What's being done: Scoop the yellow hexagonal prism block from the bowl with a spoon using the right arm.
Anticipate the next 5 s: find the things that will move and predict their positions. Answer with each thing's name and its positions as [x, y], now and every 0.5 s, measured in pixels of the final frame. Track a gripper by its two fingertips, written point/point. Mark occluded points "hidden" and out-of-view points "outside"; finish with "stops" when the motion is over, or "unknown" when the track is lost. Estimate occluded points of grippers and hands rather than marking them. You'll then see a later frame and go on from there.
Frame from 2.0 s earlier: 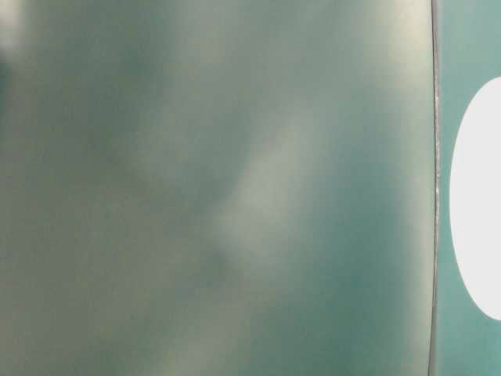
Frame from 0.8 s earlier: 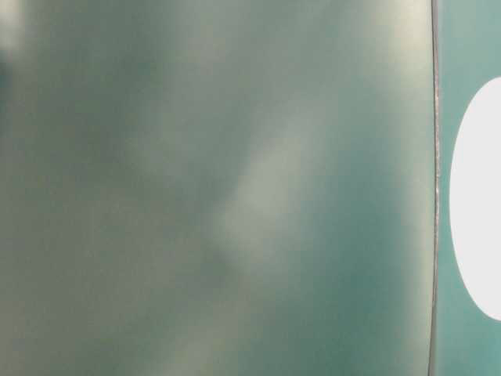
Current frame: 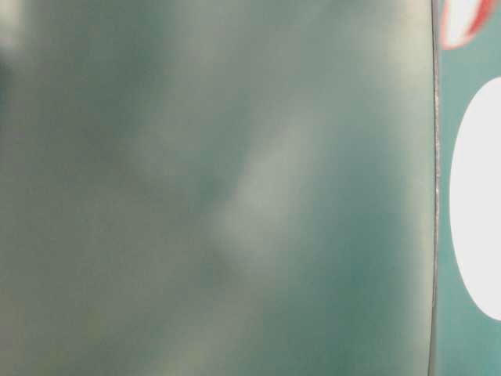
red spoon: [465, 20] [352, 42] [373, 59] [395, 79] [402, 78] [420, 74] [440, 73] [451, 71] [451, 85] [451, 101] [452, 105]
robot's right gripper: outside outside outside [338, 30]/[343, 45] [344, 27]/[348, 43] [388, 52]/[382, 64] [438, 87]/[425, 96] [463, 87]/[447, 96] [467, 114]/[451, 119] [478, 125]/[464, 123] [475, 134]/[461, 131]

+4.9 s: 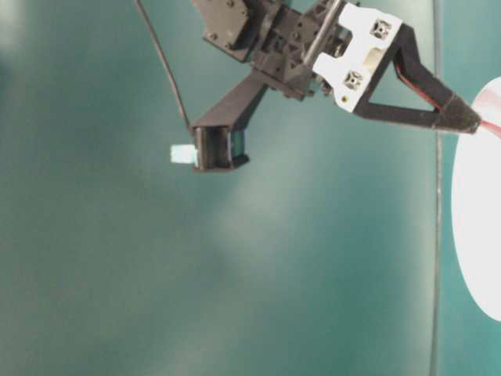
red spoon: [451, 104] [456, 110] [454, 129] [453, 141] [454, 146] [461, 140] [474, 125] [474, 123] [478, 109] [429, 116] [362, 131]
robot's right gripper: [472, 133]/[459, 130] [478, 140]/[464, 136] [476, 156]/[462, 151] [469, 170]/[456, 162] [464, 175]/[452, 167] [481, 173]/[466, 165] [494, 172]/[478, 164] [496, 172]/[479, 164] outside/[493, 154] [449, 151]/[439, 148] [299, 122]/[307, 125]

